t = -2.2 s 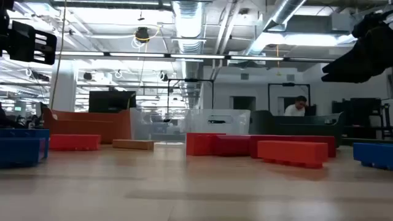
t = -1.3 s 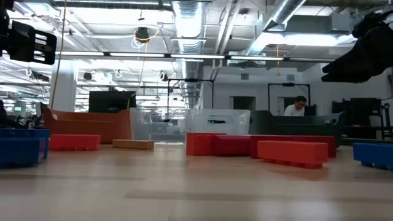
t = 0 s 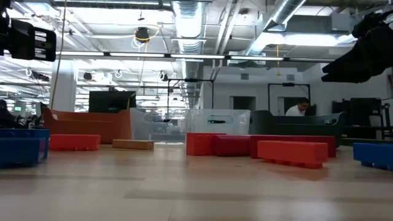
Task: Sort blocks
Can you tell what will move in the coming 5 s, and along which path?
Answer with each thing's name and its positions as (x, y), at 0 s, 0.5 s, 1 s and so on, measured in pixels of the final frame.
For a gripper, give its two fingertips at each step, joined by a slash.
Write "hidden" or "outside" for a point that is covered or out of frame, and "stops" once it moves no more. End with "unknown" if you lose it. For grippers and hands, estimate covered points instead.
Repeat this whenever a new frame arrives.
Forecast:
dark red block: (313, 146) (313, 146) (313, 146) (313, 146) (313, 146) (313, 146) (313, 146) (313, 146) (313, 146) (316, 145) (321, 142)
robot's left gripper: (23, 41)/outside (23, 38)/outside (33, 44)/(5, 20) (47, 45)/(22, 25) (51, 21)/outside (61, 7)/outside (61, 6)/outside (63, 1)/outside (82, 34)/(72, 24) (100, 43)/(96, 37) (102, 52)/(99, 47)
robot's right gripper: (321, 70)/(320, 78) (319, 70)/(319, 73) (312, 45)/(316, 66) (311, 16)/(312, 45) (289, 1)/(286, 30) (247, 20)/(253, 45) (220, 55)/(231, 78) (227, 72)/(229, 100) (295, 97)/(280, 99) (322, 140)/(295, 132) (324, 151)/(308, 145)

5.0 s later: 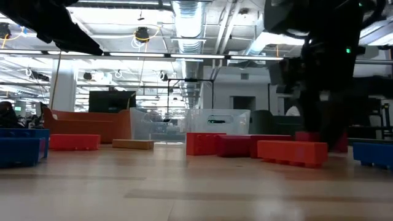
dark red block: (321, 142) (299, 93) hidden hidden hidden hidden hidden hidden hidden hidden hidden
robot's left gripper: (102, 52)/(99, 47) (100, 54)/(96, 50) (98, 57)/(92, 52) (98, 56)/(92, 52) (96, 57)/(91, 52) (96, 57)/(91, 52) (94, 61)/(88, 56) (92, 62)/(86, 56) (91, 62)/(84, 56) (88, 67)/(81, 62) (89, 66)/(82, 62)
robot's right gripper: (324, 147)/(309, 142) (282, 91)/(281, 87) (279, 112)/(279, 110) (277, 91)/(271, 94) outside outside outside outside outside outside/(384, 116) (277, 98)/(276, 94)

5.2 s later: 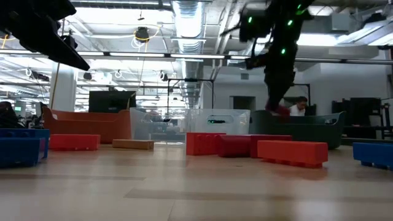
dark red block: (278, 110) (283, 120) (284, 124) hidden hidden hidden hidden hidden (284, 124) stops
dark red block: (271, 147) (271, 147) (271, 147) (275, 146) (280, 146) (285, 146) (288, 134) (288, 115) (289, 96) (301, 108) hidden
robot's left gripper: (88, 68)/(81, 64) (85, 71)/(78, 67) (85, 72)/(78, 67) (85, 69)/(79, 62) (80, 70)/(70, 63) (77, 72)/(66, 65) (75, 73)/(64, 65) (73, 73)/(62, 65) (73, 73)/(62, 64) (68, 80)/(58, 72) (71, 79)/(62, 71)
robot's right gripper: (272, 110)/(272, 106) (277, 121)/(276, 115) (259, 81)/(261, 85) (252, 123)/(261, 121) (248, 135)/(261, 133) (264, 144)/(274, 139) (297, 147)/(300, 140) (302, 156)/(304, 151) (297, 96)/(301, 95) (304, 114)/(309, 112) (306, 118)/(313, 114)

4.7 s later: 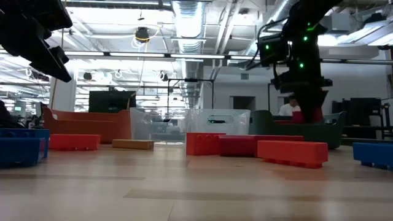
red studded brick: (74, 142) (74, 142) (74, 142) (74, 142) (74, 142) (78, 142) (88, 100) (85, 109) hidden hidden hidden
robot's left gripper: (69, 79)/(59, 72) (83, 75)/(77, 68) (92, 81)/(84, 77) (80, 122)/(71, 124) (90, 134)/(79, 137) (86, 145)/(79, 149) (100, 98)/(97, 99) (87, 110)/(87, 112) (81, 122)/(81, 126) (106, 101)/(101, 102) (81, 111)/(71, 111)
robot's right gripper: (308, 122)/(314, 119) (293, 104)/(299, 102) (268, 70)/(275, 76) (257, 95)/(264, 96) (255, 93)/(263, 94) (255, 93)/(263, 94) (255, 89)/(262, 91) (243, 79)/(251, 84) (244, 79)/(251, 83) (242, 79)/(249, 83) (231, 66)/(239, 71)

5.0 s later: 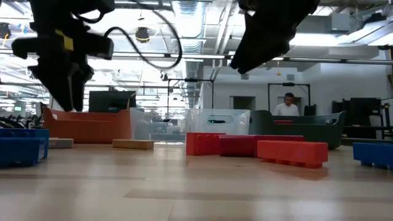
tan wooden block: (133, 144) (133, 144) (132, 144) (131, 140) (142, 130) (154, 119) (164, 115) (166, 135) stops
robot's left gripper: (79, 112)/(69, 112) (124, 125)/(112, 133) (145, 125)/(135, 130) (138, 149)/(127, 156) (136, 141)/(133, 143) (162, 78)/(162, 78) (173, 118)/(173, 118) (168, 80)/(166, 76) (85, 95)/(78, 92) (68, 129)/(63, 131) (62, 139)/(55, 143)
robot's right gripper: (231, 67)/(239, 72) (230, 59)/(238, 66) (230, 50)/(237, 59) (229, 49)/(236, 57) (229, 50)/(236, 58) (227, 49)/(234, 58) (233, 56)/(239, 61) (234, 60)/(240, 64) (227, 53)/(235, 58) (224, 49)/(232, 55) (224, 49)/(232, 55)

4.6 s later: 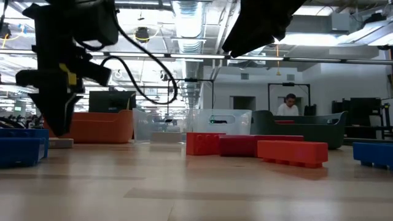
pale wooden block: (56, 143) (57, 143) (58, 142) (128, 99) (160, 109) (167, 133) (168, 138) stops
robot's left gripper: (64, 133)/(59, 136) (62, 144)/(55, 148) (65, 144)/(61, 146) (147, 92)/(146, 91) (172, 104)/(172, 105) (174, 117)/(173, 118) (117, 84)/(111, 82) (54, 116)/(39, 120) (44, 136)/(24, 141) (43, 142)/(29, 145) (51, 139)/(39, 141)
robot's right gripper: (224, 49)/(232, 55) (224, 49)/(232, 55) (224, 49)/(232, 54) (220, 46)/(228, 52) (220, 40)/(229, 45) (221, 42)/(230, 46) (224, 44)/(233, 49) (219, 37)/(228, 44) (219, 34)/(228, 41) stops

